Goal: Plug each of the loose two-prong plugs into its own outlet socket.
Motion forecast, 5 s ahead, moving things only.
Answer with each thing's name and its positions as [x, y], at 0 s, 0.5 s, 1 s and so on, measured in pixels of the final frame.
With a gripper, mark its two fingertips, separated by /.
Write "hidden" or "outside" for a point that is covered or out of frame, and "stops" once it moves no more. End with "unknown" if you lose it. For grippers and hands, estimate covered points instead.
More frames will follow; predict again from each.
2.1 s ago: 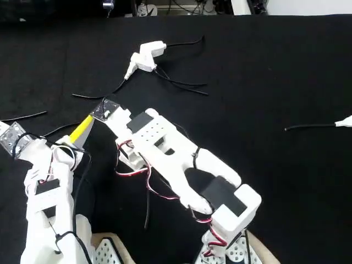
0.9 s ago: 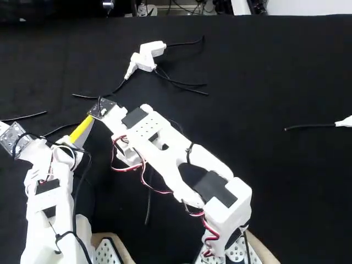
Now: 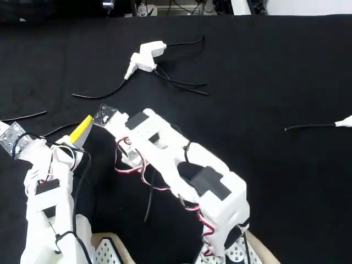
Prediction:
left gripper: [91, 116]/[44, 140] [91, 116]/[44, 140] [91, 116]/[44, 140] [91, 116]/[44, 140] [119, 118]/[76, 131] [140, 127]/[97, 128] [140, 126]/[97, 128] [133, 124]/[89, 129] [118, 119]/[72, 133] [104, 119]/[60, 141] [100, 120]/[56, 145]
right gripper: [155, 147]/[164, 141] [156, 147]/[164, 140] [155, 147]/[164, 140] [156, 146]/[164, 139] [152, 145]/[161, 138] [152, 145]/[161, 138] [153, 139]/[162, 132] [158, 135]/[167, 129] [161, 135]/[170, 129] [156, 127]/[166, 123] [159, 120]/[169, 117]

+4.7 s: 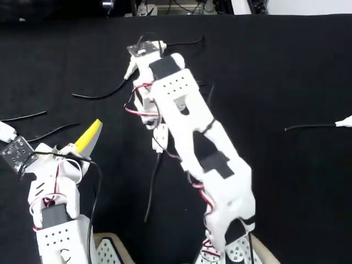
white two-prong plug with black cord: hidden [163, 120] [156, 124] [165, 122] [161, 123] [158, 124] [158, 128] [158, 131] [158, 131] [157, 137] [156, 144]
left gripper: [100, 120]/[56, 145] [100, 120]/[56, 145] [100, 120]/[56, 145] [102, 120]/[58, 145] [102, 120]/[58, 145] [102, 120]/[58, 145] [102, 120]/[58, 145] [102, 120]/[58, 145] [102, 120]/[58, 145] [109, 120]/[64, 141] [119, 122]/[73, 137]
right gripper: [153, 122]/[163, 118] [159, 120]/[169, 117] [152, 123]/[162, 120] [160, 121]/[171, 121] [156, 122]/[167, 121] [154, 123]/[164, 122] [153, 125]/[164, 124] [153, 128]/[163, 126] [153, 129]/[163, 127] [152, 136]/[162, 133] [149, 145]/[159, 139]

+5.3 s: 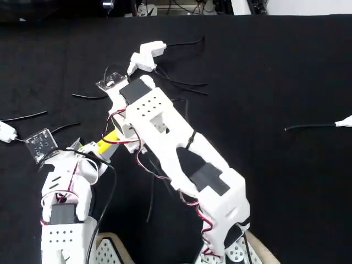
right gripper: [146, 147]/[156, 141] [149, 141]/[159, 135] [153, 137]/[163, 132] [158, 136]/[167, 131] [157, 138]/[167, 133] [152, 142]/[162, 136] [147, 146]/[156, 139] [148, 142]/[157, 136] [155, 135]/[164, 131] [156, 127]/[166, 126] [155, 125]/[165, 126]

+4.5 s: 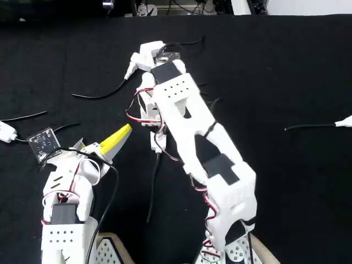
white two-prong plug with black cord: [160, 128] [159, 127] [159, 126] [158, 126] [157, 126] [157, 128] [156, 129] [155, 127] [162, 124] [163, 131] [222, 152]
right gripper: [156, 127]/[166, 126] [155, 125]/[165, 126] [155, 123]/[164, 126] [154, 123]/[163, 127] [153, 124]/[162, 127] [152, 125]/[162, 128] [151, 126]/[161, 129] [150, 125]/[160, 127] [157, 124]/[167, 122] [161, 134]/[169, 127] [225, 158]/[228, 148]

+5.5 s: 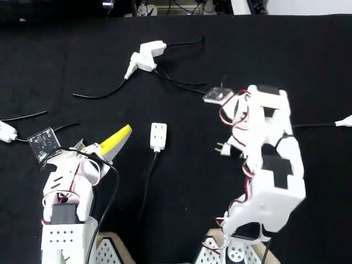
white two-prong plug with black cord: [226, 149] [227, 140] hidden [227, 141] [226, 142] hidden hidden hidden hidden hidden hidden
right gripper: [228, 155]/[231, 145] [228, 146]/[233, 136] [228, 145]/[233, 136] [228, 146]/[234, 137] [222, 147]/[227, 138] [189, 147]/[195, 138] [156, 148]/[162, 139] [147, 140]/[155, 132] [146, 141]/[153, 133] [143, 148]/[151, 141] [147, 145]/[155, 137]

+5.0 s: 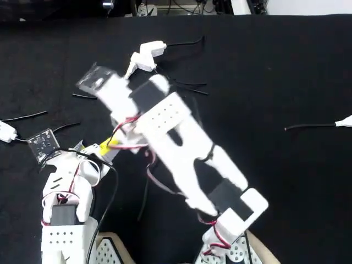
white two-prong plug with black cord: hidden [159, 138] [157, 142] hidden [147, 170] [164, 191] [166, 192] [166, 192] [166, 192] hidden hidden
right gripper: [147, 145]/[155, 137] [155, 140]/[164, 133] [151, 145]/[159, 137] [139, 150]/[148, 142] [135, 157]/[150, 144] [164, 161]/[179, 143] [156, 187]/[172, 170] [160, 196]/[176, 184] [162, 199]/[177, 188] [162, 200]/[176, 189] [162, 201]/[174, 191]

